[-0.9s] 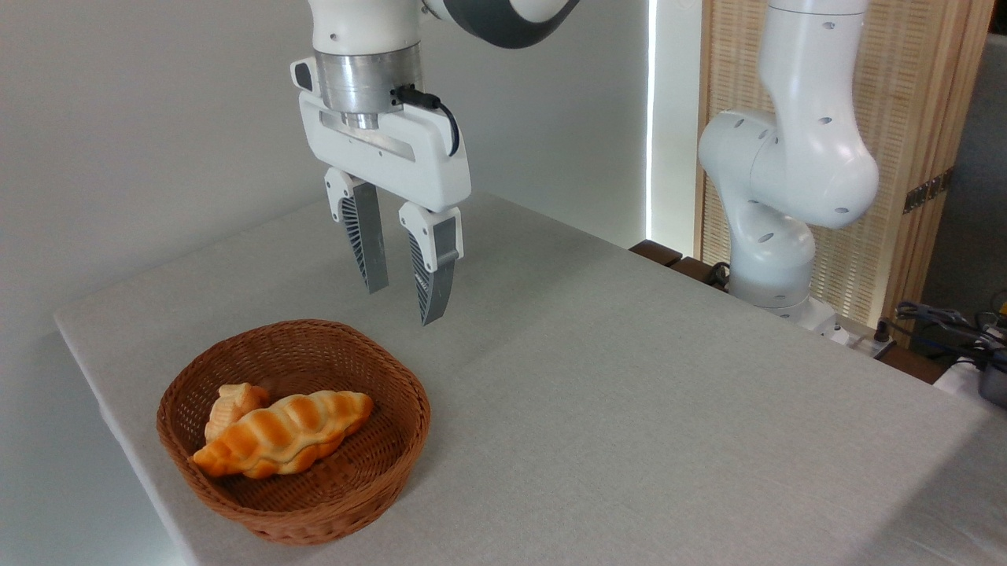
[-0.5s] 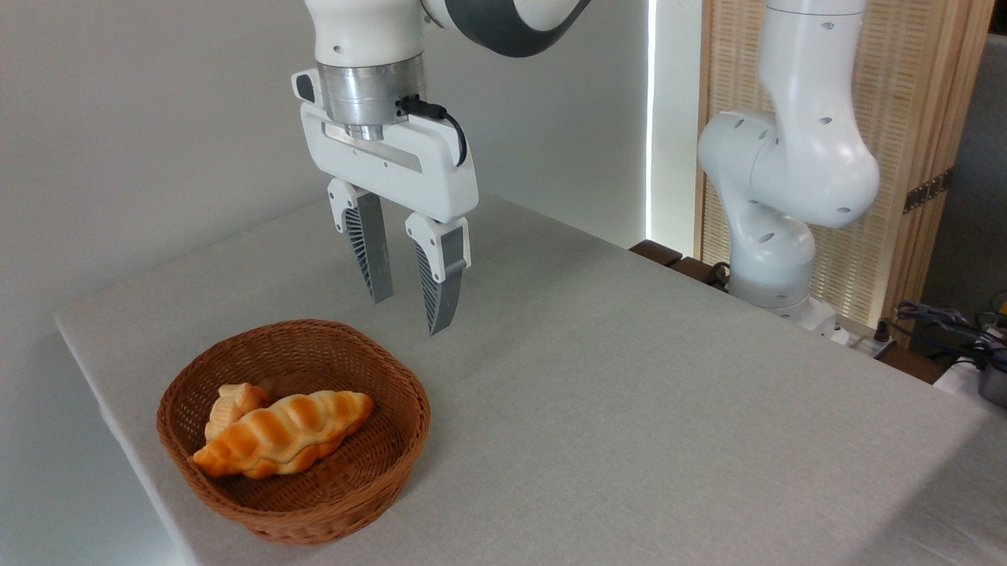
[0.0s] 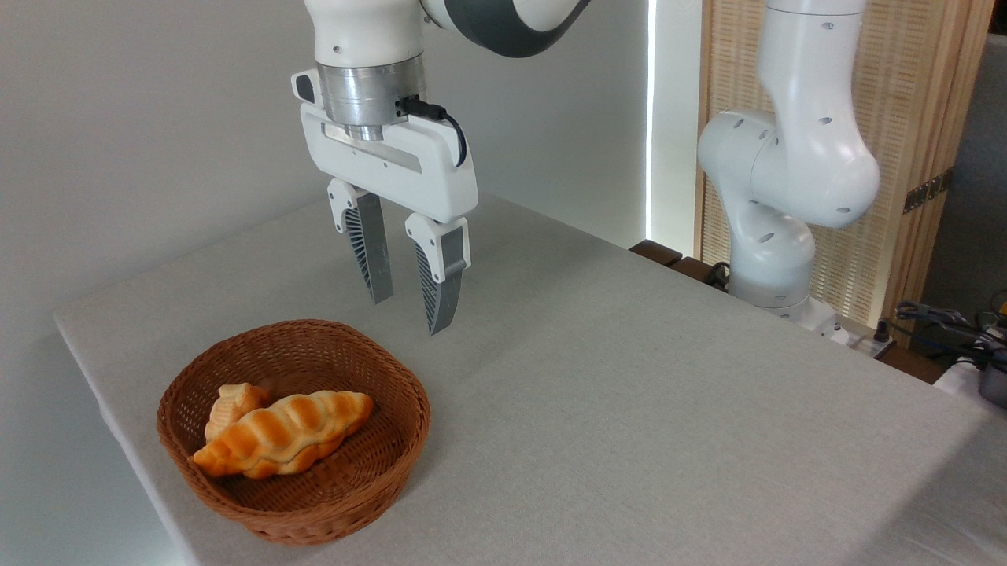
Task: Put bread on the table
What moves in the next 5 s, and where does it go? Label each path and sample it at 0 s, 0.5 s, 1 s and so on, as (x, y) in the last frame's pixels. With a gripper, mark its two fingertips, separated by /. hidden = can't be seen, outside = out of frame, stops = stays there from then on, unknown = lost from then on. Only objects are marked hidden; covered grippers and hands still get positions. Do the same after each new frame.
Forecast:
long golden striped bread: (283, 434) (283, 434) (283, 434) (283, 434) (283, 434) (282, 435) (285, 418) (316, 357) (386, 313) (438, 303) (464, 344)
robot gripper: (381, 300)/(437, 332) (359, 313)/(412, 348) (327, 336)/(374, 376) (300, 376)/(334, 420) (304, 397)/(325, 443) (303, 408)/(313, 444) (305, 394)/(314, 422) (335, 330)/(348, 355) (397, 289)/(413, 310) (437, 276)/(458, 296) (433, 294)/(472, 324)

